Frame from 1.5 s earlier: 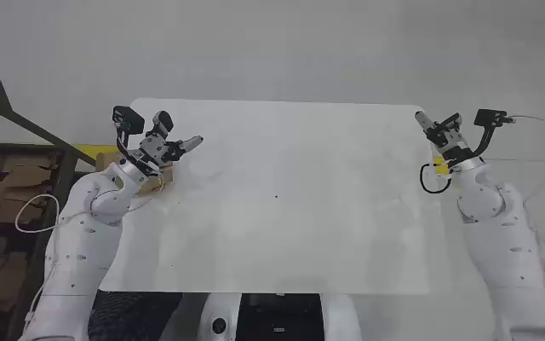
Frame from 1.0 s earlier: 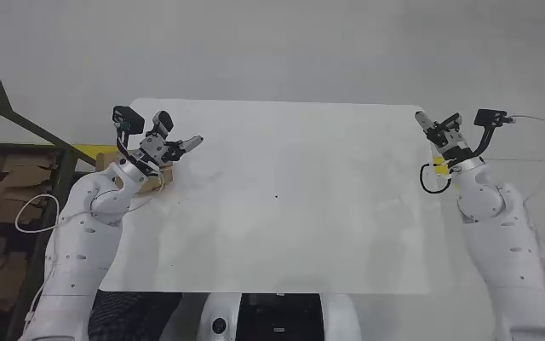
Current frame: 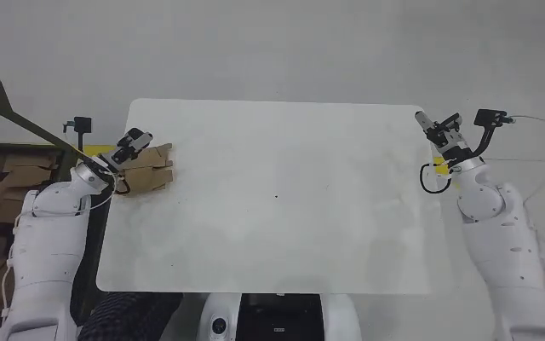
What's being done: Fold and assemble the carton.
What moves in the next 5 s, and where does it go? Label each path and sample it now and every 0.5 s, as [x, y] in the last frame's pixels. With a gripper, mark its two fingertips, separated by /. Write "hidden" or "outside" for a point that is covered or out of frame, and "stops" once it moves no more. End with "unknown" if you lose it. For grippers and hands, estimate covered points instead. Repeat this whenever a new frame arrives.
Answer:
brown cardboard carton: [139, 168] [139, 168] [139, 168] [139, 168] [139, 168] [139, 168] [135, 160] [127, 138] [174, 140] [218, 149] [251, 169]
robot's left gripper: [144, 133]/[151, 136] [141, 134]/[146, 135] [126, 150]/[123, 143] [74, 159]/[65, 143] [86, 173]/[88, 151] [102, 166]/[105, 151] [99, 147]/[99, 146] [85, 118]/[85, 118] [143, 104]/[143, 104] [194, 107]/[194, 107] [240, 125]/[240, 125]

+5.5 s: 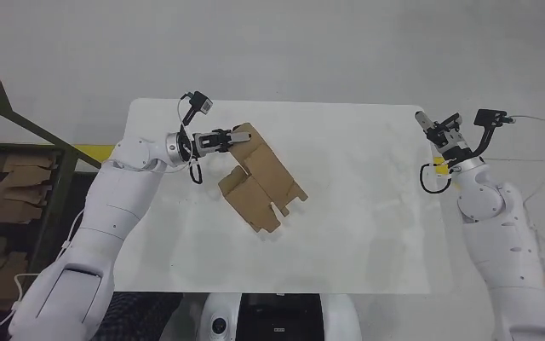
brown cardboard carton: [261, 180] [261, 180] [261, 180] [261, 180] [261, 180] [261, 180] [261, 180] [261, 180] [261, 179] [273, 169] [293, 151]
robot's right gripper: [416, 114]/[445, 115] [416, 114]/[444, 115] [416, 114]/[444, 115] [385, 141]/[400, 129] [342, 179]/[345, 161] [341, 179]/[344, 161] [302, 192]/[304, 175] [290, 193]/[288, 182] [283, 186]/[283, 186] [293, 183]/[293, 183] [320, 161]/[320, 161]

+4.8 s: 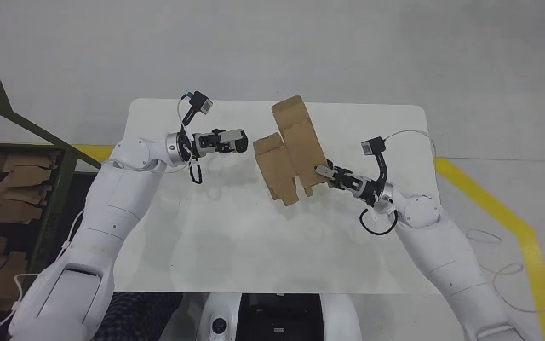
brown cardboard carton: [292, 153] [295, 147] [296, 142] [289, 144] [286, 145] [280, 147] [275, 150] [281, 179] [284, 184] [286, 183] [289, 175]
robot's left gripper: [247, 140]/[241, 134] [247, 140]/[241, 134] [249, 142]/[246, 137] [269, 170]/[267, 168] [274, 163]/[273, 160] [274, 159]/[274, 159] [263, 166]/[263, 166] [264, 192]/[264, 192] [265, 203]/[265, 203] [261, 189]/[260, 186] [252, 168]/[233, 151]
robot's right gripper: [315, 167]/[315, 167] [319, 160]/[318, 160] [318, 159]/[318, 159] [308, 161]/[308, 161] [304, 162]/[304, 162] [302, 161]/[301, 161] [331, 157]/[316, 164] [323, 163]/[311, 175] [300, 173]/[297, 177] [301, 172]/[301, 172] [308, 167]/[308, 167]

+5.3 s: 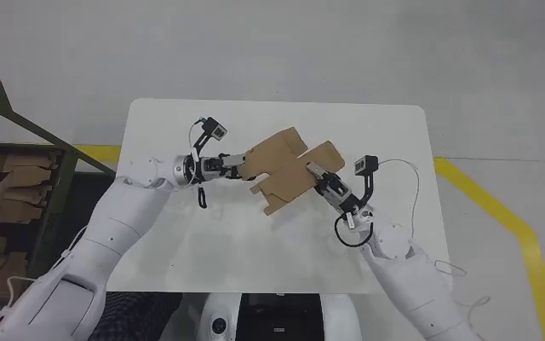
brown cardboard carton: [291, 170] [295, 167] [293, 164] [290, 173] [289, 183] [290, 187] [290, 184] [293, 181] [296, 181] [295, 182] [287, 183]
robot's left gripper: [257, 169]/[243, 159] [264, 168]/[258, 161] [267, 160]/[267, 160] [261, 167]/[261, 167] [262, 174]/[262, 174] [265, 181]/[265, 181] [263, 179]/[263, 179] [249, 156]/[236, 151] [253, 169]/[241, 160] [256, 165]/[239, 150] [259, 166]/[246, 152]
robot's right gripper: [308, 163]/[308, 163] [311, 161]/[311, 161] [312, 159]/[309, 162] [343, 164]/[321, 175] [340, 171]/[320, 185] [325, 184]/[311, 193] [313, 191]/[312, 191] [321, 184]/[320, 184] [320, 191]/[320, 191] [318, 192]/[318, 192] [311, 193]/[311, 193]

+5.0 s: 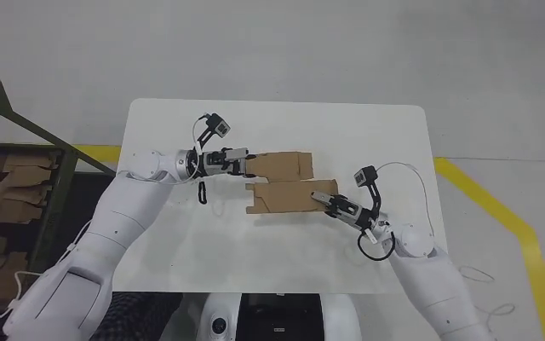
brown cardboard carton: [287, 183] [284, 184] [283, 182] [285, 180] [286, 177] [269, 185] [272, 193] [273, 196] [273, 197] [279, 196] [281, 196]
robot's left gripper: [259, 166]/[246, 152] [260, 164]/[250, 148] [263, 166]/[256, 152] [265, 161]/[265, 160] [265, 159]/[265, 159] [265, 166]/[265, 166] [267, 175]/[267, 174] [268, 177]/[268, 176] stops
robot's right gripper: [311, 193]/[311, 193] [308, 193]/[308, 193] [308, 192]/[308, 192] [308, 192]/[308, 192] [321, 185]/[317, 189] [350, 179]/[335, 186] [331, 179]/[314, 184] [315, 184]/[298, 187] [303, 182]/[290, 188] [293, 181]/[289, 184] [290, 186]/[290, 186]

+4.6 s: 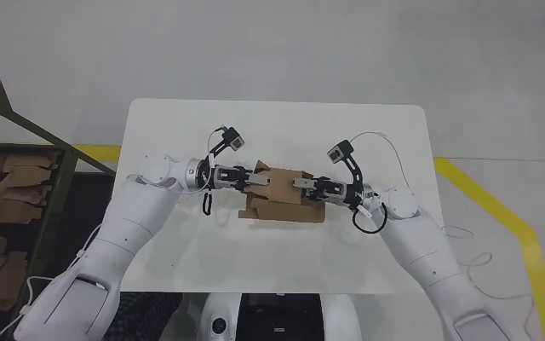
brown cardboard carton: [281, 195] [281, 197] [280, 198] [279, 200] [278, 202] [283, 198] [279, 204] [278, 201] [284, 190] [291, 177] [290, 174]
robot's left gripper: [270, 181]/[270, 181] [269, 180]/[269, 180] [268, 181]/[260, 172] [267, 182]/[247, 167] [273, 186]/[256, 174] [268, 175]/[248, 163] [259, 165]/[239, 152] [263, 170]/[245, 156] [262, 174]/[243, 160] [266, 181]/[247, 167] [268, 184]/[251, 169]
robot's right gripper: [294, 181]/[291, 184] [290, 186]/[290, 186] [290, 184]/[290, 184] [289, 185]/[289, 185] [281, 191]/[281, 191] [287, 187]/[287, 187] [284, 195]/[284, 195] [278, 194]/[278, 194] [292, 179]/[292, 180] [296, 168]/[296, 168] [295, 163]/[295, 163]

